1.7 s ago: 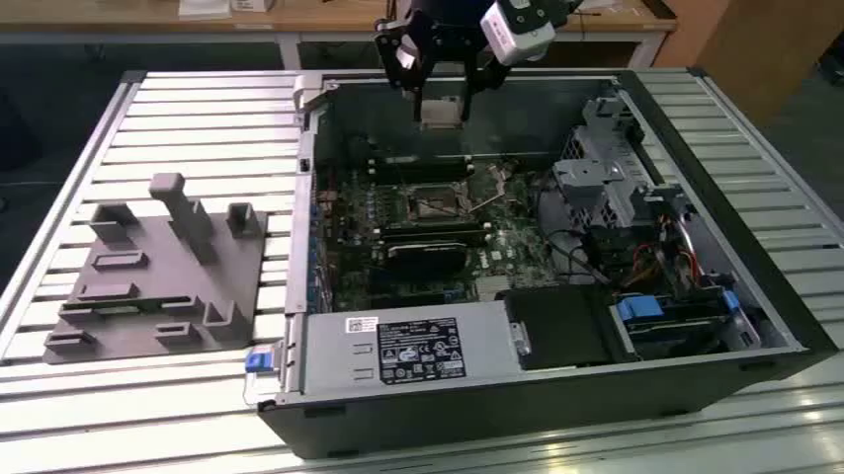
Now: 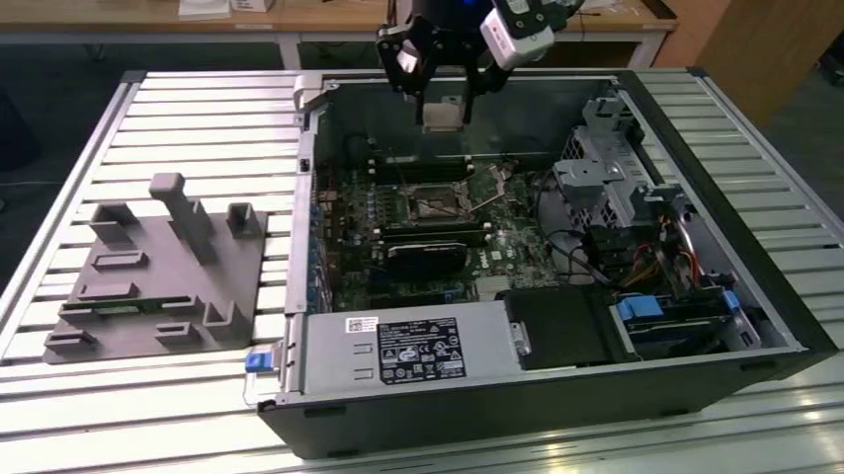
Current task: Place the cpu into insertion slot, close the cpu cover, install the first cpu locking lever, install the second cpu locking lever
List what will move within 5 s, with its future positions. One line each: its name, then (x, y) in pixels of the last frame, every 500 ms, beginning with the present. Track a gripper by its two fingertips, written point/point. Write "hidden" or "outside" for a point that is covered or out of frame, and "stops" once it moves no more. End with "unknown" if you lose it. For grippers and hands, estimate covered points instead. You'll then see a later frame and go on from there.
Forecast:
silver CPU chip: (442, 116) (442, 122) (442, 127) (442, 133) (442, 140) (441, 145) (440, 151) (440, 156) (440, 161) (440, 165) (440, 170)
gripper: (462, 129)/(423, 130) (463, 134)/(425, 135) (462, 140)/(425, 141) (461, 146)/(425, 147) (461, 151)/(424, 153) (460, 156)/(424, 158) (459, 162)/(423, 163) (458, 166)/(423, 167) (458, 170)/(423, 171) (458, 175)/(423, 176) (457, 180)/(423, 181)

